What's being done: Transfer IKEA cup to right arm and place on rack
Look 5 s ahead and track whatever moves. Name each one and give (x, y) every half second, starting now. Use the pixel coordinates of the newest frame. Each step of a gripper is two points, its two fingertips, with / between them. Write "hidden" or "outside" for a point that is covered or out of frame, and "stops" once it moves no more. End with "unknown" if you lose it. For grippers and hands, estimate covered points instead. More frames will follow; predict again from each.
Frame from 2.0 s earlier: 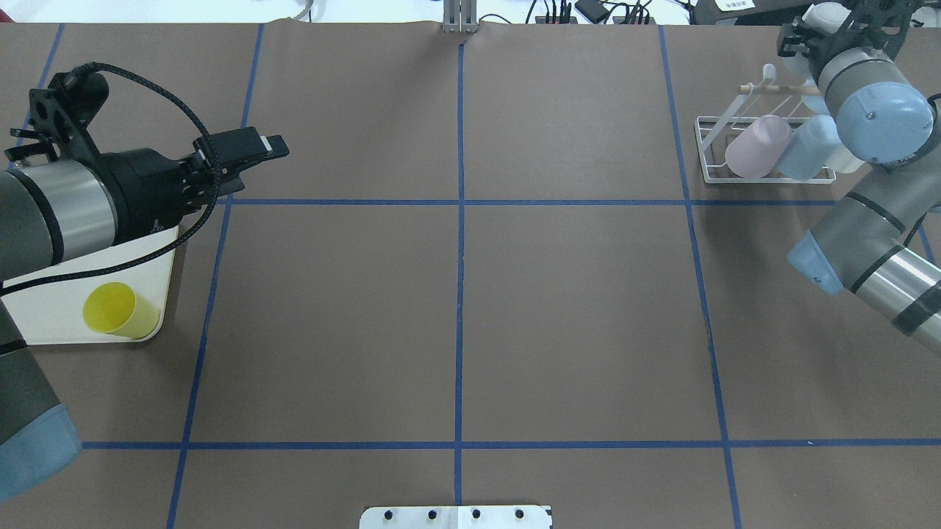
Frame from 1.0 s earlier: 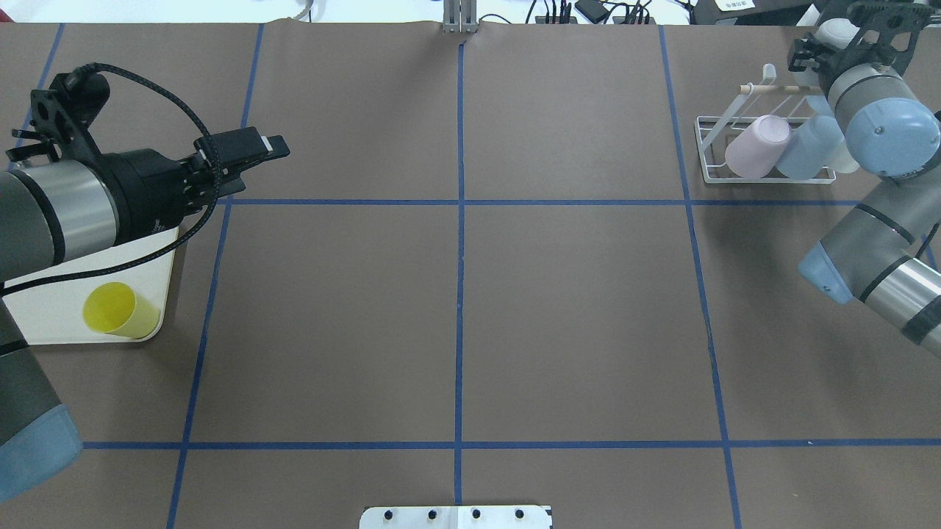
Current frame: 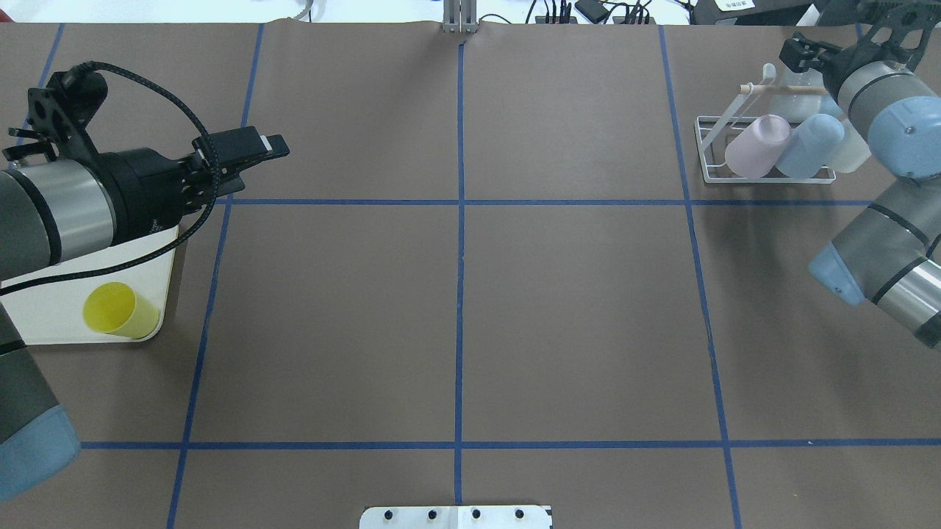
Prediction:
robot's left gripper: (243, 178)/(283, 146) (214, 167)/(257, 140) (137, 167)/(194, 161) (82, 217)/(137, 229) (62, 244)/(115, 260) (59, 253)/(111, 269) (64, 266)/(116, 282) (67, 278)/(118, 295) (66, 287)/(116, 305) (72, 300)/(120, 317) (99, 311)/(109, 314)
robot's right gripper: (799, 37)/(859, 41) outside/(889, 7) outside/(862, 12) outside/(762, 52) (675, 24)/(705, 86) (660, 40)/(691, 100) stops

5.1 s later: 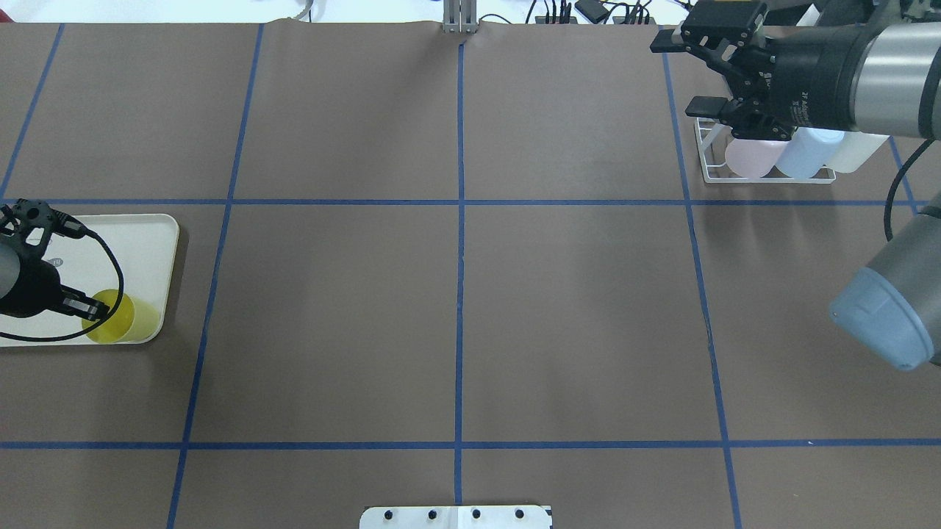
yellow cup: (121, 316) (91, 300) (111, 199) (171, 107) (245, 54) (329, 35) (370, 38) (395, 47) (416, 60) (446, 90) (477, 104)
robot's left gripper: (103, 312)/(104, 313) (70, 296)/(72, 296) (66, 208)/(68, 208) (152, 122)/(154, 121) (229, 75)/(231, 73) (333, 66)/(333, 63) (372, 69)/(371, 66) (405, 81)/(404, 79) (426, 96)/(425, 93) (453, 125)/(452, 122) (489, 139)/(488, 136)
robot's right gripper: (656, 46)/(688, 104) (655, 44)/(686, 103) (644, 53)/(676, 111) (641, 53)/(673, 110) (641, 50)/(672, 107) (630, 44)/(659, 103) (566, 35)/(579, 104) (515, 49)/(525, 118) (510, 53)/(520, 122) stops

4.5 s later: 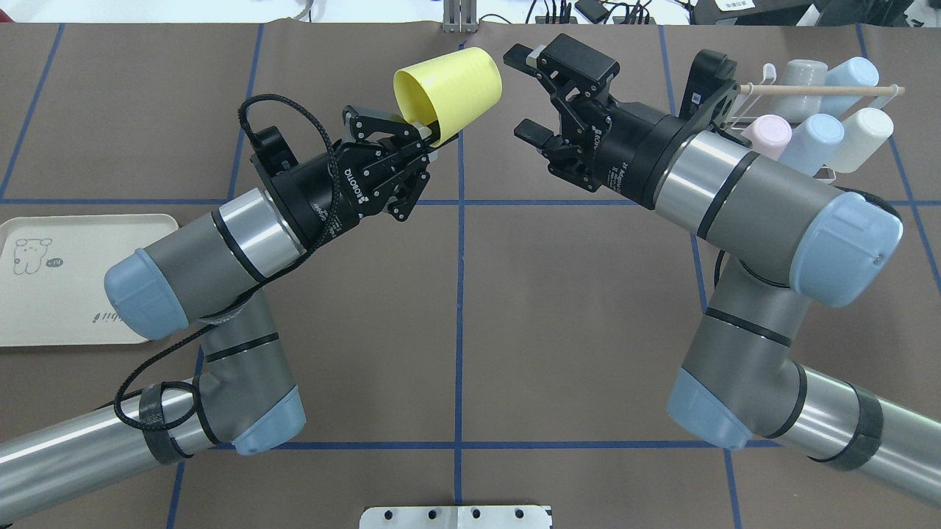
yellow cup: (448, 93) (480, 105) (498, 113) (507, 117) (513, 121) (510, 121) (513, 115) (536, 85) (601, 33) (674, 8) (733, 8)
robot's left gripper: (455, 127)/(455, 124) (491, 139)/(490, 136) (504, 144)/(503, 141) (514, 151)/(513, 148) (521, 152)/(521, 150) (523, 153)/(522, 149) (520, 177)/(508, 126) (514, 186)/(495, 117) (505, 175)/(489, 106) (488, 172)/(495, 117) (452, 149)/(488, 105)
robot's right gripper: (510, 56)/(519, 123) (510, 57)/(519, 124) (510, 57)/(519, 124) (510, 57)/(519, 124) (510, 57)/(519, 124) (510, 56)/(518, 122) (509, 60)/(514, 108) (537, 23)/(540, 74) outside/(612, 15) outside outside

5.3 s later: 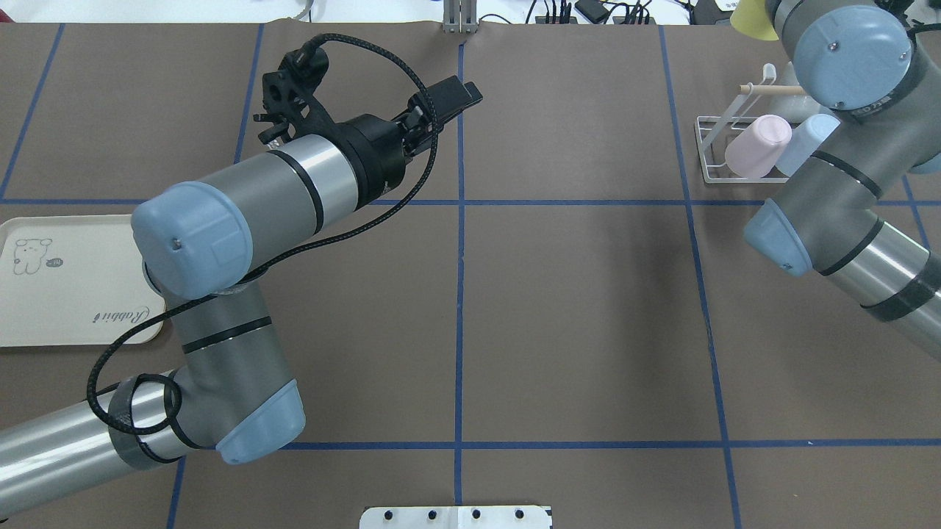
yellow cup: (765, 9) (780, 18) (778, 28) (777, 37) (780, 52) (775, 59) (768, 67) (754, 88) stops
robot's left gripper: (430, 134)/(473, 93) (405, 132)/(451, 95) (398, 136)/(443, 100) (397, 137)/(442, 101) (396, 137)/(441, 102) (395, 139)/(439, 104) (396, 144)/(440, 110) (396, 143)/(441, 108) (367, 115)/(420, 85) (259, 63)/(327, 62) (139, 45)/(206, 71)
robot's right gripper: outside outside outside (766, 2)/(808, 7) (767, 22)/(809, 26) (759, 34)/(800, 38) (755, 37)/(797, 41) (746, 36)/(803, 40) outside/(861, 1) (937, 5)/outside outside

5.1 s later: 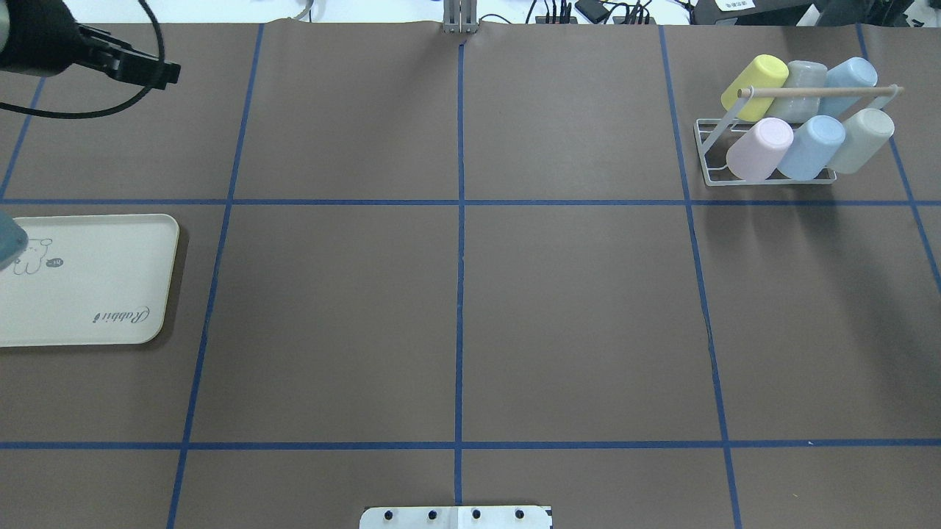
robot's left gripper: (108, 43)/(172, 74) (9, 51)/(69, 86) outside/(7, 88) outside/(3, 99) outside outside outside outside outside stops

